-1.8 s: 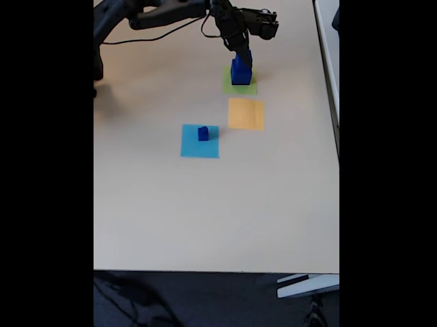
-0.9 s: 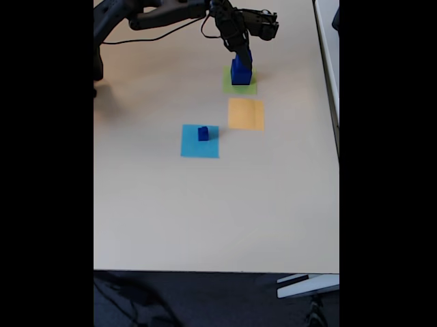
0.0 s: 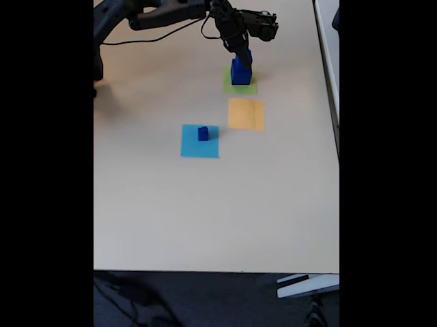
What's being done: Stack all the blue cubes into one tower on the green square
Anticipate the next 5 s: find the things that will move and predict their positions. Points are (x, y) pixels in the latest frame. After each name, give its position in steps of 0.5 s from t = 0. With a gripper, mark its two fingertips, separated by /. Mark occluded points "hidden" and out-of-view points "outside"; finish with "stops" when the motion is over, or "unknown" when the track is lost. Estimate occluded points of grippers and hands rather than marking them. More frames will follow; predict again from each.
gripper: (249, 53)/(251, 68) (249, 54)/(251, 70) (249, 54)/(252, 69) (254, 36)/(259, 50) (236, 77)/(238, 92) (228, 104)/(229, 117) (220, 109)/(221, 122) (212, 115)/(212, 127) (208, 121)/(207, 133) stops

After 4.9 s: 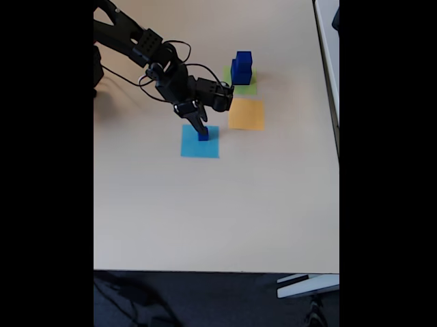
gripper: (208, 123)/(207, 133) (208, 123)/(207, 133) (207, 124)/(206, 131) (207, 124)/(206, 130) (206, 124)/(206, 128) (206, 124)/(206, 125) (220, 113)/(220, 115) (236, 108)/(236, 109) (243, 108)/(243, 110) stops

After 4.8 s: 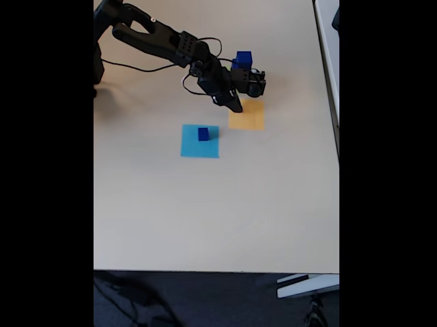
small blue cube: (203, 134) (203, 134) (203, 134) (203, 134) (203, 134) (203, 134) (207, 128) (217, 113) (227, 97) (239, 74) (248, 52)
gripper: (242, 107)/(242, 109) (243, 108)/(243, 117) (238, 97)/(239, 109) (223, 116)/(223, 129) (216, 124)/(216, 138) (210, 128)/(209, 142) (207, 129)/(206, 139) (207, 129)/(207, 133) (231, 99)/(231, 104) (245, 70)/(245, 75) (253, 50)/(253, 55)

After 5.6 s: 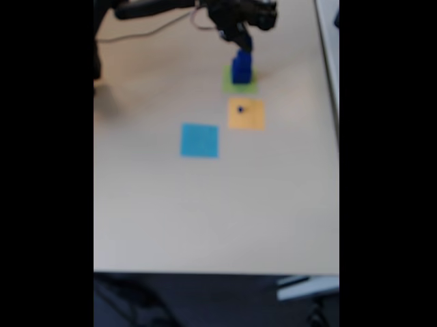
small blue cube: (247, 44) (246, 47) (247, 48) (247, 50) (247, 49) (246, 50) (246, 49) (246, 48) (245, 49) (244, 52) (245, 53)

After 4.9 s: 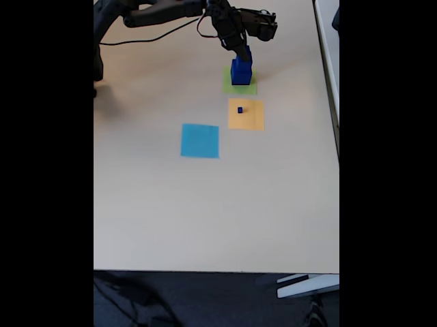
gripper: (248, 52)/(249, 57) (248, 52)/(248, 57) (248, 52)/(248, 57) (248, 52)/(249, 57) (248, 52)/(249, 60) (249, 51)/(251, 63) (254, 49)/(257, 66) (266, 45)/(272, 61) (266, 69)/(272, 85) (253, 88)/(257, 104) (250, 97)/(254, 112)

